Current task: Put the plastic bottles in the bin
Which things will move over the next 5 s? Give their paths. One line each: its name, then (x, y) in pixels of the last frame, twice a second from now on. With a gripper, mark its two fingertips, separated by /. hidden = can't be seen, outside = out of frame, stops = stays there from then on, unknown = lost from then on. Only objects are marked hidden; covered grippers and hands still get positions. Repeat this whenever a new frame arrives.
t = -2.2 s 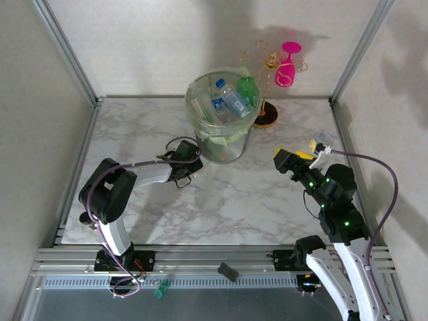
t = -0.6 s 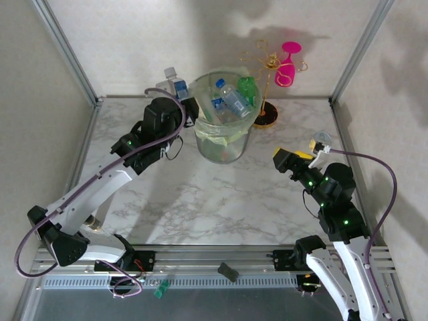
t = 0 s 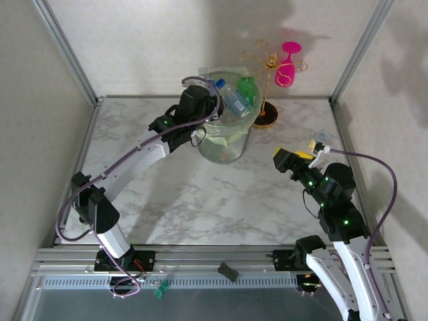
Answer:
clear plastic bottle with white cap and blue label: (209, 92) (212, 96) (211, 96) (205, 95) (204, 96) (206, 99) (211, 102) stops
robot's left gripper: (204, 101)/(218, 100) (208, 104)/(221, 102) (207, 103)/(220, 101) (202, 104)/(215, 102) (200, 102)/(213, 100) (198, 106)/(216, 103) (188, 102)/(209, 98) (191, 113)/(206, 111) (188, 109)/(204, 107) (195, 91)/(213, 88) (200, 100)/(215, 98)

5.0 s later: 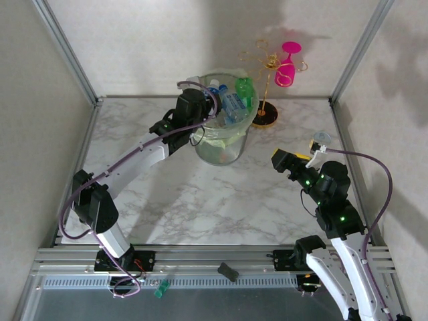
robot's left gripper: (200, 100)/(215, 98) (188, 97)/(210, 95) (165, 107)/(191, 109) (139, 130)/(166, 134) (131, 153)/(158, 152) (121, 159)/(146, 153) (117, 160)/(141, 154) (120, 154)/(143, 149) stops
robot's right gripper: (276, 150)/(293, 154) (277, 150)/(294, 155) (288, 150)/(308, 154) (315, 144)/(335, 155) (308, 149)/(331, 160) (290, 157)/(314, 164) (296, 156)/(319, 164) (293, 150)/(314, 154) (289, 154)/(312, 158) stops

